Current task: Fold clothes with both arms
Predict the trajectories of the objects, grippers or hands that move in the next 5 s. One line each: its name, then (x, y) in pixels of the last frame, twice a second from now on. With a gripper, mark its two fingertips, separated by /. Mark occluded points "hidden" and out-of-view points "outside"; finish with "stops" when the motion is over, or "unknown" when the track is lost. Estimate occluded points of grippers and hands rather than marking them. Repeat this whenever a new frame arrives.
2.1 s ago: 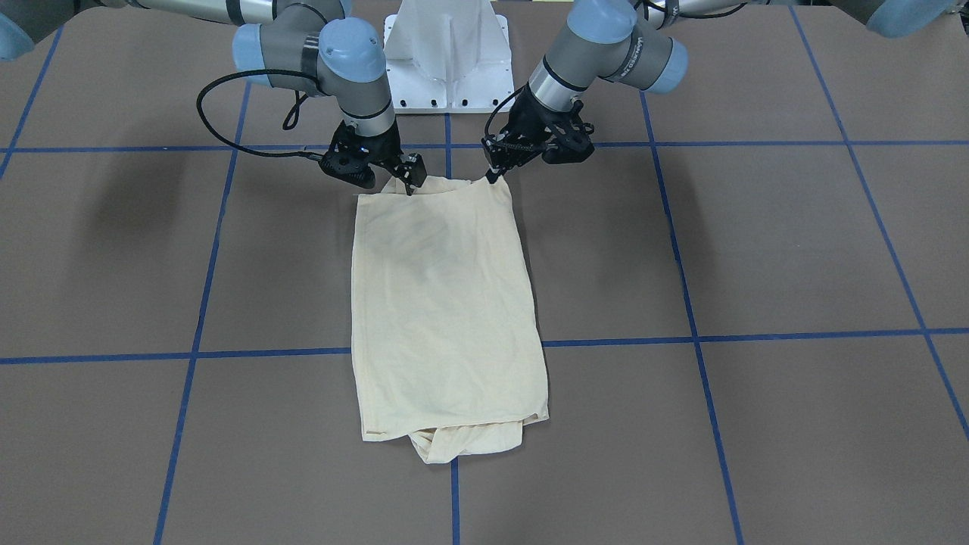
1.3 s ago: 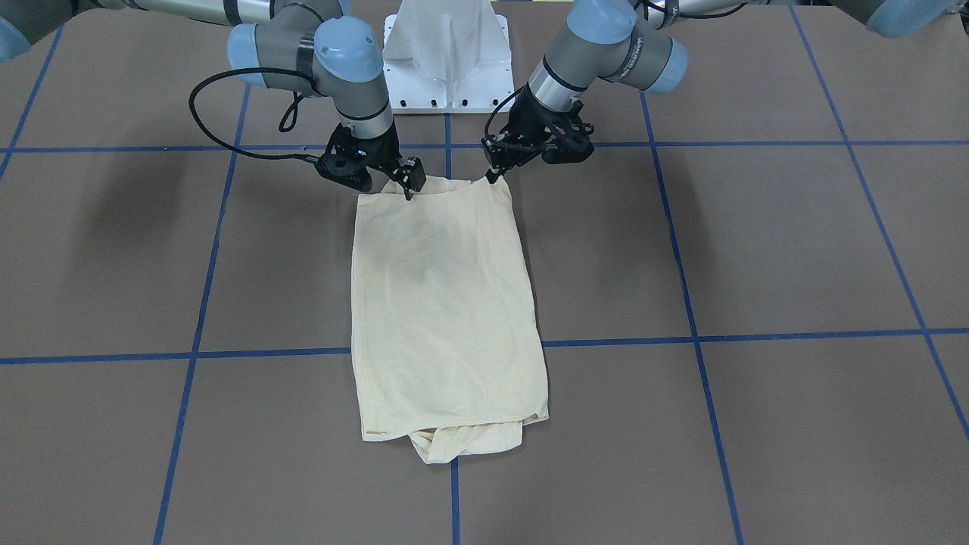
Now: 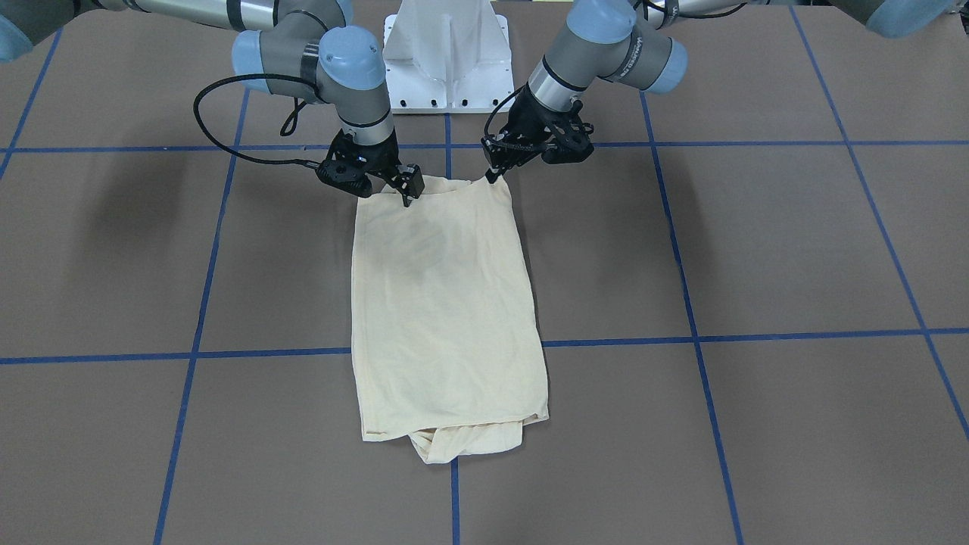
cream cloth garment: (447, 315) (447, 315) (447, 315) (447, 315) (446, 313) (445, 311) (443, 301) (437, 280) (433, 265) (435, 273) (437, 286)
robot's left gripper: (489, 182)/(489, 182) (489, 182)/(489, 182) (490, 182)/(489, 182) (489, 182)/(489, 182) (489, 182)/(489, 182) (489, 181)/(489, 181) (488, 178)/(487, 178) (481, 154)/(480, 154) (475, 126)/(474, 126) (483, 139)/(482, 139) (491, 201)/(490, 201)
robot's right gripper: (406, 203)/(364, 187) (407, 202)/(365, 186) (402, 202)/(370, 190) (400, 202)/(372, 191) (395, 200)/(379, 194) (390, 195)/(389, 195) (389, 187)/(389, 187) (386, 158)/(385, 158) (385, 154)/(384, 154) (373, 189)/(372, 189) (372, 236)/(371, 236)

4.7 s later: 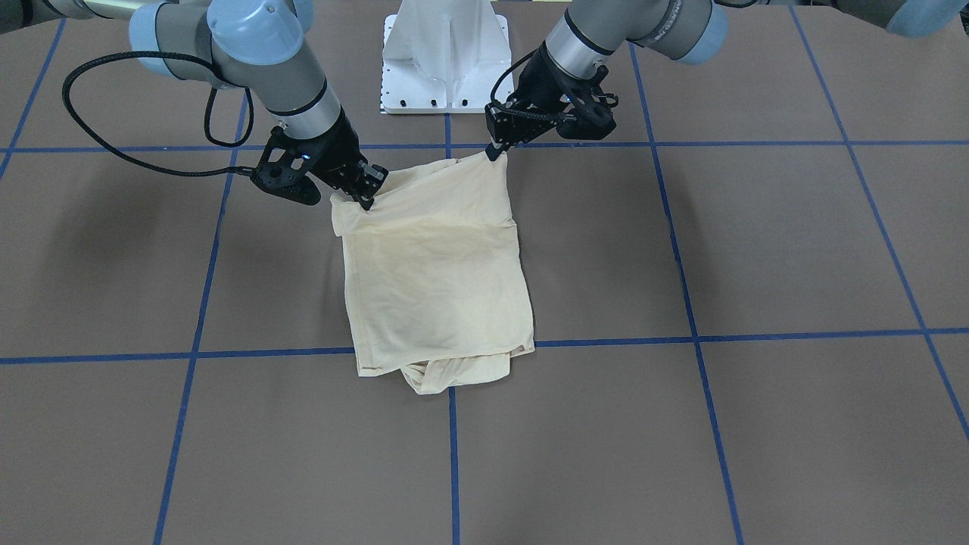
cream cloth garment: (436, 277) (439, 294) (441, 311) stops
robot's left gripper: (490, 160)/(489, 160) (498, 247)/(497, 247) (524, 311)/(523, 311) (518, 332)/(517, 332) (518, 334)/(516, 335) (542, 336)/(514, 343) (597, 327)/(554, 337) (637, 330)/(594, 338) (647, 330)/(605, 339) (652, 331)/(611, 340) (659, 333)/(617, 343)
robot's right gripper: (368, 206)/(367, 206) (376, 264)/(375, 263) (389, 309)/(388, 309) (390, 339)/(389, 339) (392, 344)/(390, 343) (405, 355)/(362, 339) (455, 317)/(400, 307) (473, 300)/(419, 299) (466, 315)/(413, 316) (467, 352)/(412, 355) (471, 385)/(411, 390)

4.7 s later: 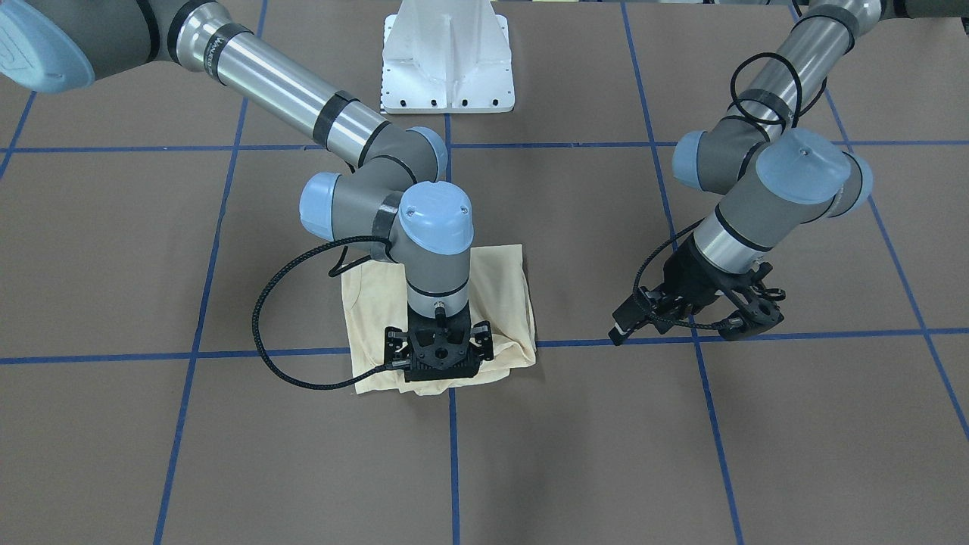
robot's left gripper: (655, 332)/(613, 341) (669, 334)/(628, 345) (676, 333)/(636, 344) (676, 333)/(636, 344) (679, 333)/(640, 344) (683, 333)/(643, 345) (708, 337)/(668, 347) (801, 339)/(753, 338) (944, 333)/(881, 322) outside outside
robot's right gripper: (467, 373)/(410, 377) (475, 389)/(413, 395) (464, 351)/(406, 360) (469, 333)/(413, 340) (483, 368)/(428, 377) (488, 388)/(431, 397) (484, 400)/(422, 409) (390, 380)/(321, 388) (202, 366)/(122, 375) outside outside

